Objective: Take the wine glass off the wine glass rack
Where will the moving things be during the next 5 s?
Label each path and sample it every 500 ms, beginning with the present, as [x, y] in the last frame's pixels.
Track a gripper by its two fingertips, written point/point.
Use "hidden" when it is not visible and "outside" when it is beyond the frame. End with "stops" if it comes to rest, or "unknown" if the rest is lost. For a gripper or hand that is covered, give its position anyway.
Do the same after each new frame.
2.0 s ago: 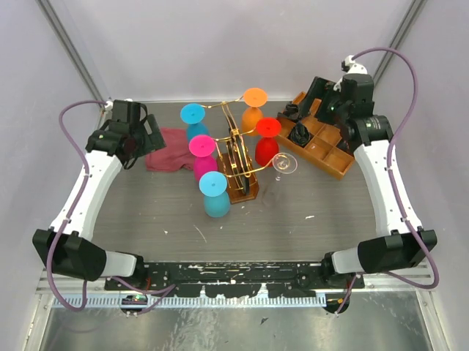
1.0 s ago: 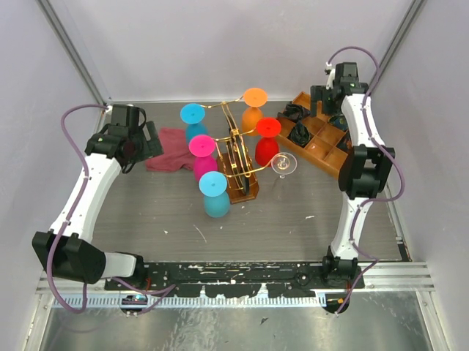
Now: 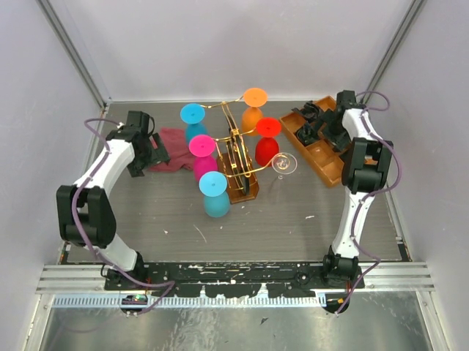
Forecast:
orange wine glass: [253, 113] [253, 113] [253, 113] [253, 113] [253, 113] [263, 104] [255, 104] [242, 116] [312, 135] [387, 188] [407, 208]
dark red cloth: [171, 151] [171, 151] [128, 181] [120, 187] [119, 189] [110, 192] stops
robot's left gripper: [144, 174]/[166, 163] [161, 151]/[180, 139] [117, 186]/[133, 171] [98, 182]/[114, 164] [121, 202]/[136, 185] [118, 187]/[132, 167] [131, 177]/[145, 158] [135, 177]/[148, 157] [137, 178]/[150, 158] [140, 182]/[153, 163] [144, 183]/[156, 163]
robot's right gripper: [314, 138]/[332, 152] [316, 121]/[334, 136] [287, 96]/[308, 107] [272, 86]/[284, 96] [259, 95]/[265, 100] [268, 93]/[268, 93] [258, 84]/[258, 84] [247, 104]/[247, 104] [310, 96]/[310, 96] [363, 179]/[363, 179] [373, 199]/[373, 199]

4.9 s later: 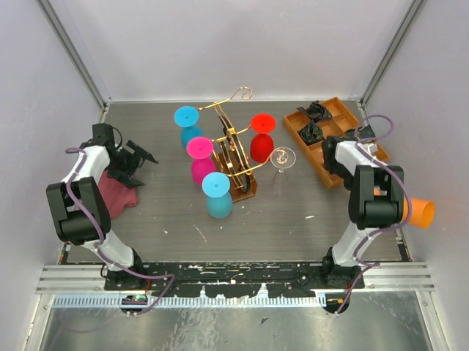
orange wine glass: [407, 208] [403, 211] [399, 205] [398, 204] [405, 233] [406, 241] [406, 241] [406, 241] [407, 238] [410, 214] [400, 194]
wooden compartment tray with dark items: [335, 142] [335, 142] [335, 142] [331, 135] stops
robot's right gripper: [374, 197]/[374, 197] [370, 202]/[370, 202] [364, 201]/[369, 200] [353, 195]/[364, 196] [344, 191]/[358, 191] [345, 195]/[360, 200] [368, 203]/[383, 213] [373, 210]/[386, 220] [378, 221]/[380, 223] [376, 204]/[376, 204] [372, 202]/[372, 202]

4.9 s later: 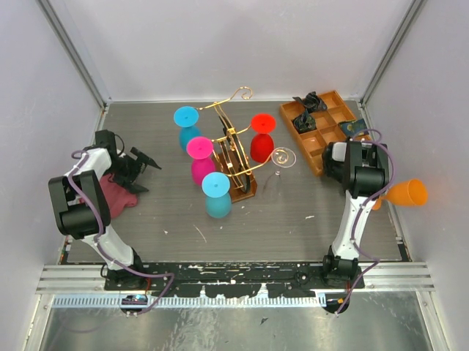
orange wine glass: [402, 194] [392, 193] [384, 184] stops
red wine glass: [262, 139] [262, 139] [262, 139] [262, 139] [262, 139] [260, 139] [267, 135] [273, 132] [286, 128] [279, 134] [277, 139]
gold wine glass rack with wooden base: [234, 152] [234, 152] [234, 152] [234, 152] [234, 152] [234, 152] [234, 152] [234, 152] [245, 147] [248, 146] [249, 145]
blue wine glass: [218, 195] [218, 195] [218, 195] [218, 195] [218, 195] [218, 195] [218, 195] [218, 195] [214, 180] [216, 178] [218, 177]
pink wine glass: [202, 162] [202, 162] [202, 162] [202, 162] [202, 162] [202, 162] [202, 162] [202, 162] [212, 145] [215, 142] [217, 141]
blue wine glass: [189, 129] [189, 129] [189, 129] [189, 129] [189, 129] [189, 129] [189, 129] [189, 129] [212, 112] [215, 110] [216, 109]
robot's left gripper: [148, 189]/[159, 169] [148, 189]/[159, 169] [148, 189]/[159, 169] [146, 191]/[158, 171] [146, 191]/[158, 171] [146, 190]/[158, 170] [147, 190]/[159, 170] [136, 174]/[149, 153] [162, 112]/[178, 95] [208, 120]/[229, 110] [214, 122]/[235, 115]
robot's right gripper: [372, 203]/[372, 203] [362, 202]/[369, 201] [343, 195]/[362, 196] [309, 114]/[321, 119] [288, 102]/[295, 109] [267, 112]/[272, 117] [269, 122]/[270, 123] [275, 117]/[275, 117] [291, 112]/[291, 112] [281, 110]/[281, 110] [283, 125]/[283, 125]

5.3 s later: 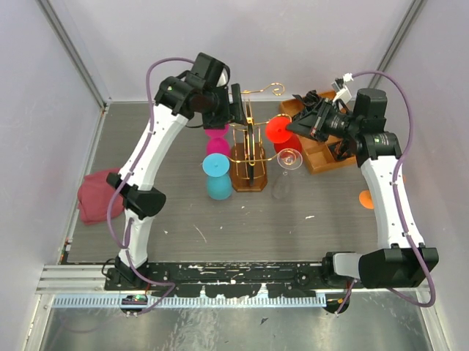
red wine glass: [284, 141] [294, 141] [304, 142] [313, 151] [316, 162] [318, 167] [331, 174] [347, 183] [347, 184] [337, 180] [335, 182]
clear wine glass: [285, 174] [283, 174] [275, 174] [251, 156] [237, 141] stops
gold wine glass rack with wooden base: [249, 145] [248, 145] [245, 144] [227, 131] [212, 120] stops
blue wine glass: [218, 177] [216, 176] [209, 172] [189, 156] [177, 147] stops
pink wine glass: [217, 141] [216, 140] [213, 137] [194, 125] [178, 117] stops
blue wine glass: hidden hidden [215, 106] [195, 95] [177, 87] [175, 86] [175, 86] [175, 86] hidden hidden hidden
robot's left gripper: [224, 127]/[245, 122] [234, 135]/[254, 136] [239, 133]/[247, 134] [216, 116]/[222, 116] [203, 104]/[208, 104] [194, 109]/[210, 107] [194, 115]/[214, 113] [194, 111]/[215, 109] [195, 110]/[217, 108] [190, 110]/[213, 107] [183, 107]/[207, 105]
robot's right gripper: [289, 127]/[289, 127] [297, 128]/[297, 128] [306, 129]/[306, 129] [310, 138]/[310, 138] [305, 149]/[305, 149] [291, 165]/[291, 165] [302, 177]/[302, 177] [321, 193]/[321, 193] [326, 194]/[326, 194] [317, 197]/[324, 191] [302, 200]/[318, 189]

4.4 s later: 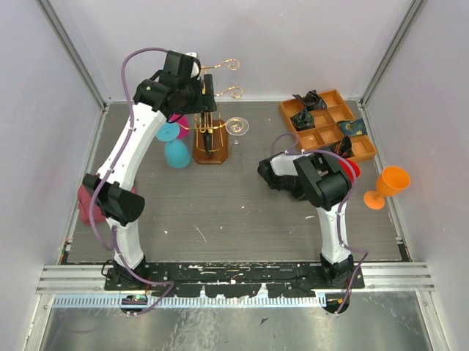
clear wine glass: [237, 143] [236, 143] [236, 143] [238, 143] [238, 143] [235, 143] [245, 132] [231, 132] [234, 156] [232, 181] [220, 175]
robot's left gripper: [193, 110]/[215, 107] [184, 106]/[207, 104] [179, 109]/[203, 107] [169, 110]/[194, 107] [167, 115]/[192, 112] [166, 117]/[191, 114] [167, 117]/[192, 114] [167, 118]/[192, 115] [170, 129]/[195, 126] [187, 157]/[210, 151] [197, 163]/[218, 153]
robot's right gripper: [318, 196]/[322, 193] [306, 199]/[321, 188] [298, 200]/[316, 192] [259, 179]/[277, 178] [258, 126]/[271, 130] [243, 127]/[249, 131] [248, 121]/[248, 121] [231, 122]/[232, 122] [236, 156]/[236, 156] [234, 183]/[234, 182] [218, 198]/[218, 197]

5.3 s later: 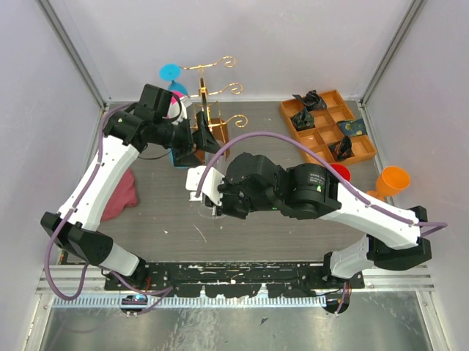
clear wine glass: [215, 176] [215, 176] [215, 176] [217, 172] [235, 166] [271, 168] [288, 147] [303, 137] [300, 144] [299, 152] [300, 154]
robot's left gripper: [202, 164]/[222, 153] [209, 162]/[223, 153] [211, 166]/[228, 156] [214, 164]/[226, 157] [223, 147]/[235, 144] [267, 147]/[280, 151] [285, 135]/[298, 140] [296, 124]/[310, 129] [294, 133]/[308, 138] [290, 138]/[306, 144] [280, 148]/[303, 156]
robot's right gripper: [214, 203]/[214, 203] [215, 205]/[215, 205] [216, 206]/[216, 205] [216, 207]/[217, 202] [246, 194]/[265, 164] [279, 163]/[312, 151] [315, 151]/[349, 151] [332, 152]/[365, 154] [343, 153]/[375, 155] stops

